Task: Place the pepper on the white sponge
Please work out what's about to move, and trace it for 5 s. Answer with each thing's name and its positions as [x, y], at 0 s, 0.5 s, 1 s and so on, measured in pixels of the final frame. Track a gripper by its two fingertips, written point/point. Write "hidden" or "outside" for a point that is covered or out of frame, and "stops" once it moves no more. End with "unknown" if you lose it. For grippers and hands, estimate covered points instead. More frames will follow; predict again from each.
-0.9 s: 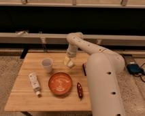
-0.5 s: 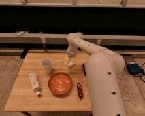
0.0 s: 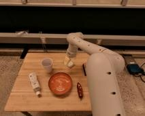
dark red pepper: [80, 91] [80, 91] [80, 91] [80, 91] [80, 91] [80, 91] [80, 91] [80, 91] [80, 91] [80, 91] [82, 89]
robot's right gripper: [73, 60]/[65, 67] [73, 60]/[65, 67] [73, 60]/[65, 67] [73, 60]/[65, 67] [76, 62]/[68, 69] [83, 70]/[73, 78] [85, 78]/[74, 87] [84, 83]/[73, 92] [85, 85]/[73, 94] [85, 88]/[77, 93] [82, 89]/[81, 89]

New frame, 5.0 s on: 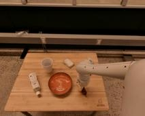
dark red pepper: [82, 89] [85, 78] [83, 67] [76, 63] [69, 59] [67, 58] [68, 59] [68, 60] [69, 61] stops
robot's right gripper: [82, 89]/[81, 89] [85, 78]/[84, 79] [83, 67]/[82, 68] [76, 61]/[75, 61] [68, 58]/[67, 59] [67, 59]/[67, 60] [68, 60]/[68, 61] [69, 61]/[68, 62] [70, 60]/[67, 64] [72, 58]/[65, 65] [72, 58]/[65, 66]

